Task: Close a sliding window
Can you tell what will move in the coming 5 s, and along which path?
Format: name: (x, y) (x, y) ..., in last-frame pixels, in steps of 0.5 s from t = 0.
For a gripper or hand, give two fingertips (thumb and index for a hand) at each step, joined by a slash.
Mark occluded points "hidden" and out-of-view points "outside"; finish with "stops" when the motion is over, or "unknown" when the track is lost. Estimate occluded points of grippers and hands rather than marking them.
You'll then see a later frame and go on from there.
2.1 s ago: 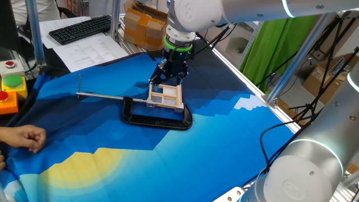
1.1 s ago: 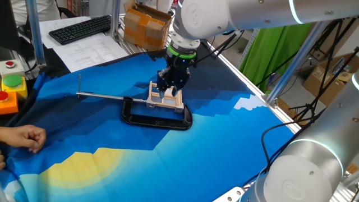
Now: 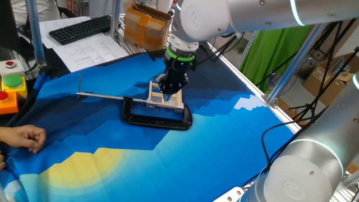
gripper: (165, 99)/(165, 99) (163, 100)/(163, 100) (164, 87)/(164, 87) (168, 82)/(168, 82) (171, 80)/(171, 80) (175, 81)/(175, 81) stops

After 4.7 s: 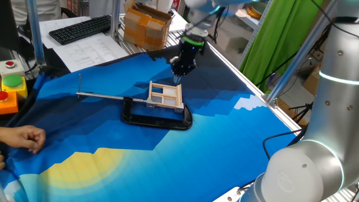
gripper: (175, 82)/(175, 82) (174, 82)/(174, 82) (171, 85)/(171, 85) (168, 87)/(168, 87) (167, 89)/(167, 89) stops

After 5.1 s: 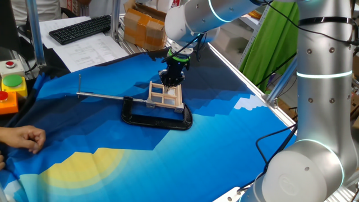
hand: (38, 147)/(36, 151) (43, 142)/(56, 138) (65, 113)/(71, 103) (71, 110)/(79, 102) (73, 110)/(81, 103) stops
gripper: (165, 91)/(165, 91) (165, 91)/(165, 91) (162, 90)/(162, 90) (162, 91)/(162, 91) (160, 91)/(160, 91) (158, 90)/(158, 90) (159, 89)/(159, 89) (163, 91)/(163, 91) stops

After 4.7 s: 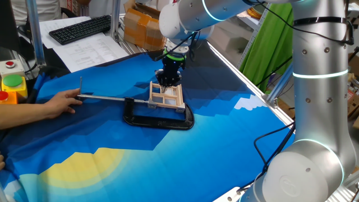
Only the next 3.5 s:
wooden sliding window pane: (168, 91) (168, 91) (167, 91) (165, 91) (163, 91) (160, 90) stops
gripper: (163, 91)/(163, 91) (162, 91)/(162, 91) (161, 91)/(161, 91) (159, 91)/(159, 91) (157, 91)/(157, 91) (153, 92)/(153, 92) (155, 89)/(155, 89) (158, 84)/(158, 84)

